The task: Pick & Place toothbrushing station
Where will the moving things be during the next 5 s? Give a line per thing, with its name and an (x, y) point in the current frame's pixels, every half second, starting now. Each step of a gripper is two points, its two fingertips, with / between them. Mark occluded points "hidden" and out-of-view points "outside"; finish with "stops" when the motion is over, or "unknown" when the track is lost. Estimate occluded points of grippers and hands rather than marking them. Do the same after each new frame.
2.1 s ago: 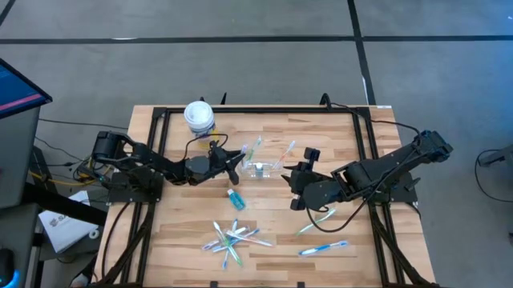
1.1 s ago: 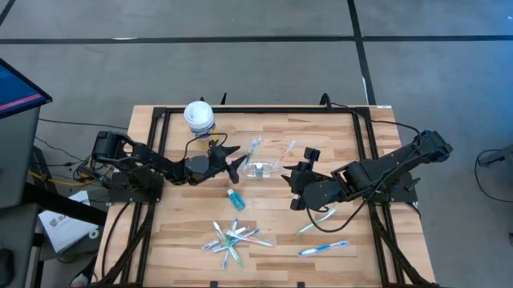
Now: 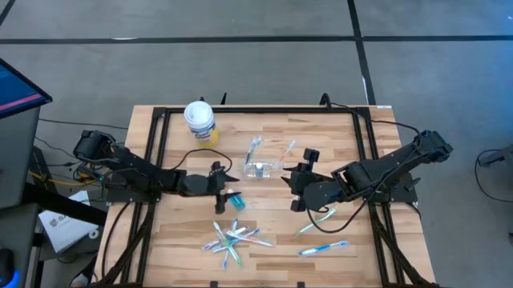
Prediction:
small teal mouthwash bottle: (236, 199) (236, 199) (236, 199) (236, 199) (237, 201) (239, 206) (241, 210) (242, 211) (242, 211) (242, 211) (244, 206)
robot's left gripper: (239, 181)/(241, 192) (238, 186)/(237, 197) (234, 183)/(233, 192) (231, 185)/(229, 194) (232, 191)/(230, 199) (234, 192)/(231, 201) (234, 202)/(231, 210) stops

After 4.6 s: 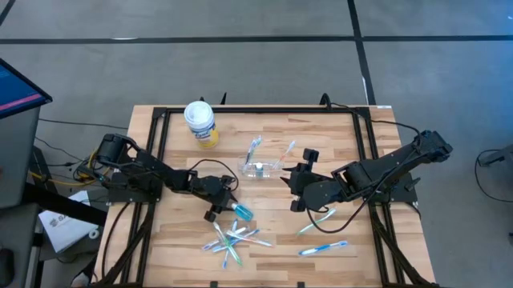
small teal mouthwash bottle: (242, 211) (245, 205) (247, 199) (251, 193) (254, 192) (254, 192) (254, 193) (254, 193) (253, 192) (252, 191) hidden
robot's left gripper: (236, 202)/(233, 210) (235, 205)/(233, 209) (238, 201)/(237, 205) (242, 197)/(242, 200) stops
robot's right gripper: (281, 177)/(283, 170) (281, 177)/(283, 170) (281, 178)/(283, 171) (278, 186)/(279, 179) (273, 200)/(272, 193) (261, 203)/(259, 197) (254, 204)/(252, 197) (251, 202)/(248, 192) (249, 199)/(246, 191) stops

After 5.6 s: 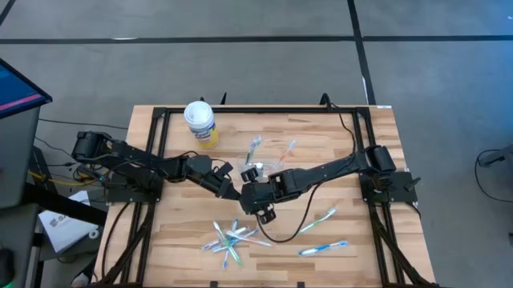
small teal mouthwash bottle: hidden hidden hidden hidden hidden hidden (251, 190) (253, 178) (259, 166) (262, 154) (262, 152)
robot's left gripper: (244, 199)/(245, 199) (244, 199)/(245, 199) (244, 199)/(245, 199) (244, 198)/(245, 200) (242, 189)/(241, 192) (233, 188)/(232, 192) (233, 187)/(233, 191) (234, 183)/(233, 187) (234, 181)/(234, 185) (234, 178)/(234, 183) (234, 177)/(234, 182)
robot's right gripper: (248, 201)/(245, 194) (246, 200)/(244, 194) (247, 199)/(245, 195) (247, 201)/(246, 197) (249, 206)/(248, 201) (247, 207)/(246, 202) (242, 196)/(242, 191) (244, 179)/(245, 174) (251, 162)/(253, 158) (255, 149)/(258, 146) (256, 144)/(258, 141)

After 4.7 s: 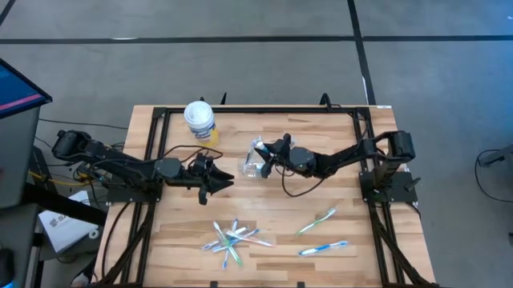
small teal mouthwash bottle: (262, 153) (261, 152) (258, 154) (259, 158) (261, 162) stops
robot's right gripper: (255, 147)/(258, 144) (255, 146)/(257, 143) (250, 149)/(253, 146) (250, 149)/(253, 145) (250, 150)/(253, 147) (249, 157)/(251, 153) (249, 167)/(251, 163) (260, 179)/(261, 174) (290, 193)/(291, 188) (316, 206)/(317, 202) (330, 213)/(330, 209)

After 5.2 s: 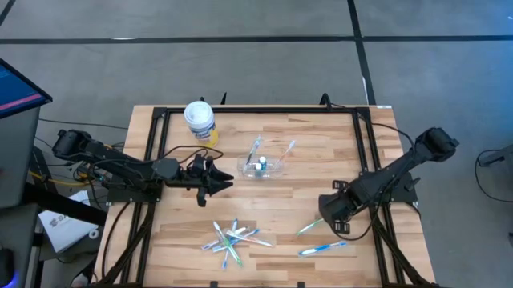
green and white toothbrush: (317, 222) (317, 222) (317, 222) (317, 222) (318, 221) (317, 218) (314, 211) (314, 206) (312, 217) stops
robot's right gripper: (333, 214)/(333, 209) (336, 214)/(336, 209) (335, 211)/(334, 207) (334, 213)/(333, 208) (335, 211)/(335, 207) (334, 209)/(334, 209) (330, 200)/(330, 200) (324, 196)/(324, 196) (327, 205)/(327, 205) (330, 211)/(329, 206) (330, 218)/(329, 207)

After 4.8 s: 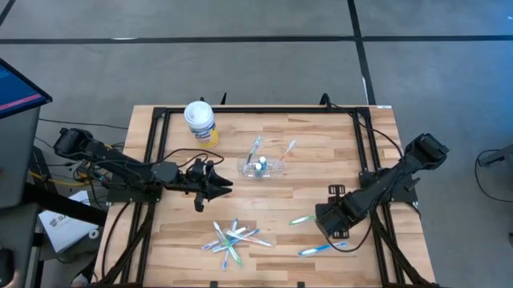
green and white toothbrush: (312, 217) (312, 217) (312, 218) (312, 215) (312, 212) (304, 204) (296, 200) (290, 194) (284, 188) (280, 183) (278, 183)
robot's left gripper: (233, 184)/(232, 190) (233, 184)/(232, 190) (233, 184)/(232, 190) (233, 184)/(232, 190) (234, 185)/(233, 191) (241, 187)/(240, 192) (257, 189)/(257, 193) (268, 194)/(268, 197) (269, 196)/(269, 199) (268, 201)/(268, 203) (267, 204)/(267, 205)
robot's right gripper: (332, 216)/(332, 208) (326, 218)/(325, 207) (324, 215)/(323, 210) (324, 214)/(324, 214) (322, 206)/(322, 206) (314, 198)/(314, 198) (305, 192)/(305, 192) (298, 186)/(298, 186) (290, 181)/(290, 181) (285, 176)/(285, 176) (284, 175)/(284, 175)

